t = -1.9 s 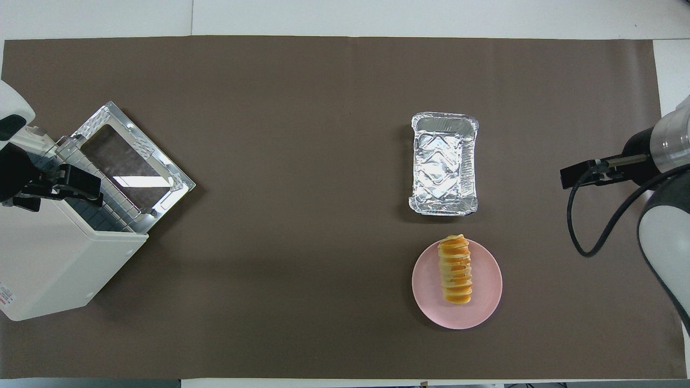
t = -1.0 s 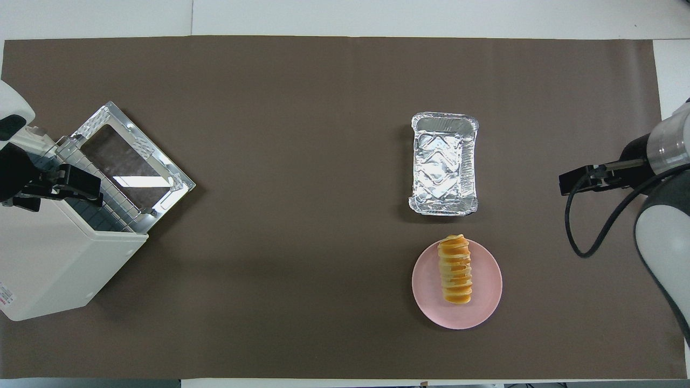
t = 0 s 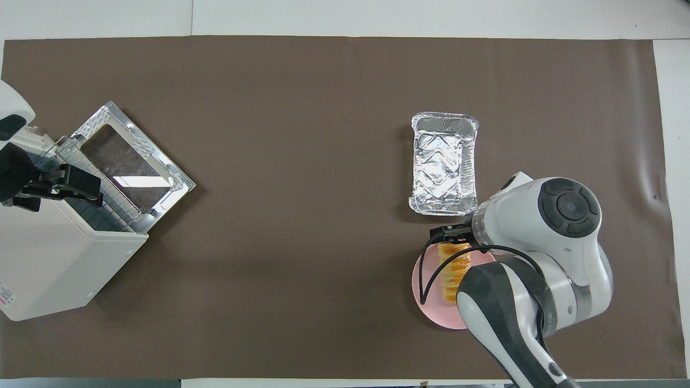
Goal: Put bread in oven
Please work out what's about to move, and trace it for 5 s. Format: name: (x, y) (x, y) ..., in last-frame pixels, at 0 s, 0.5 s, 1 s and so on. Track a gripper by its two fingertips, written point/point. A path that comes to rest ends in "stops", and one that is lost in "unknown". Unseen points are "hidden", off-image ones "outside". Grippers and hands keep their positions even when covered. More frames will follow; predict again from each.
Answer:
golden ridged bread loaf: (456, 269) (456, 269) (456, 269) (455, 265) (464, 219) (455, 172) (441, 160) (436, 162) stops
robot's right gripper: (481, 234)/(440, 237) (476, 258)/(436, 259) (469, 267)/(439, 266) (457, 264)/(451, 264) (470, 222)/(465, 222) (454, 154)/(450, 154) (443, 154)/(439, 154) (442, 159)/(435, 159) (472, 143)/(436, 141) (490, 155)/(453, 152) (482, 167)/(462, 165)

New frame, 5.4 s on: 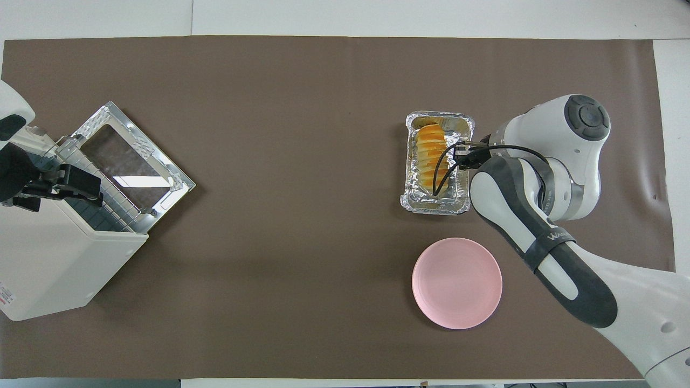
golden ridged bread loaf: (432, 157) (381, 138) (321, 141) (284, 144) (287, 148) stops
aluminium foil tray: (438, 163) (384, 146) (322, 147) (283, 149) (286, 153) (292, 154) stops
robot's left gripper: (95, 199)/(35, 204) (95, 199)/(35, 204) (95, 199)/(35, 204) (121, 202)/(62, 203) (110, 201)/(50, 203) (188, 183)/(132, 186) (327, 153)/(281, 160) (347, 162)/(315, 166) (344, 161)/(314, 165) (337, 160)/(315, 164) (328, 158)/(321, 160)
robot's right gripper: (463, 165)/(462, 165) (414, 146)/(414, 146) (323, 150)/(322, 150) (312, 155)/(310, 154) (360, 145)/(334, 144) (508, 119)/(460, 120) (621, 141)/(562, 141) (664, 161)/(599, 157) (672, 170)/(609, 167) (672, 173)/(610, 169) (668, 174)/(607, 170)

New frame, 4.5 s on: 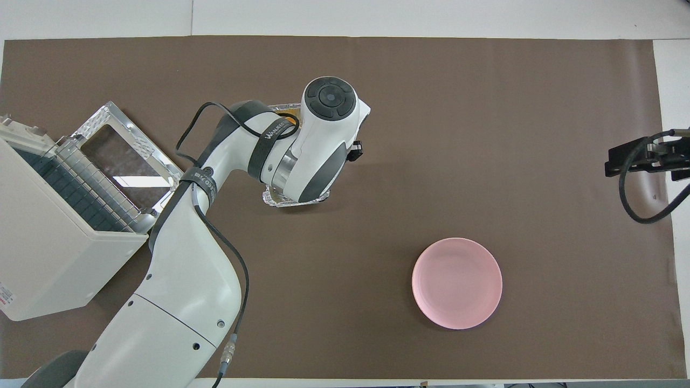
golden ridged bread loaf: (291, 150) (291, 150) hidden (236, 143) (167, 147) (110, 157) (89, 174) (75, 180) (72, 176) (70, 188) (70, 196)
aluminium foil tray: (292, 154) (292, 154) (286, 163) (245, 155) (163, 155) (106, 165) (91, 177) (78, 181) (72, 178) (69, 185) (68, 190)
robot's left gripper: (337, 160)/(315, 164) (330, 158)/(319, 160) (319, 163)/(318, 163) (264, 139)/(263, 139) (177, 125)/(176, 125) (132, 133)/(131, 134) (122, 157)/(121, 157) (100, 164)/(99, 165) (95, 152)/(94, 152) (92, 176)/(91, 176) (93, 181)/(92, 181)

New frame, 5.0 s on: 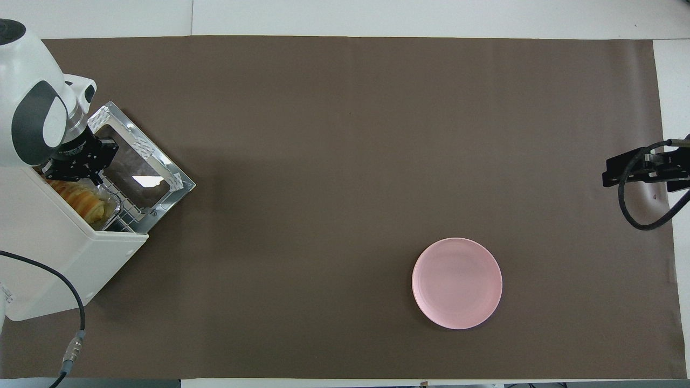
robot's left gripper: (93, 181)/(92, 181) (94, 182)/(93, 182) (89, 185)/(87, 185) (101, 172)/(69, 184) (94, 146)/(40, 159) (75, 168)/(15, 175) (46, 202)/outside (59, 192)/outside (83, 200)/(24, 197) (95, 198)/(36, 194) (93, 181)/(34, 179)

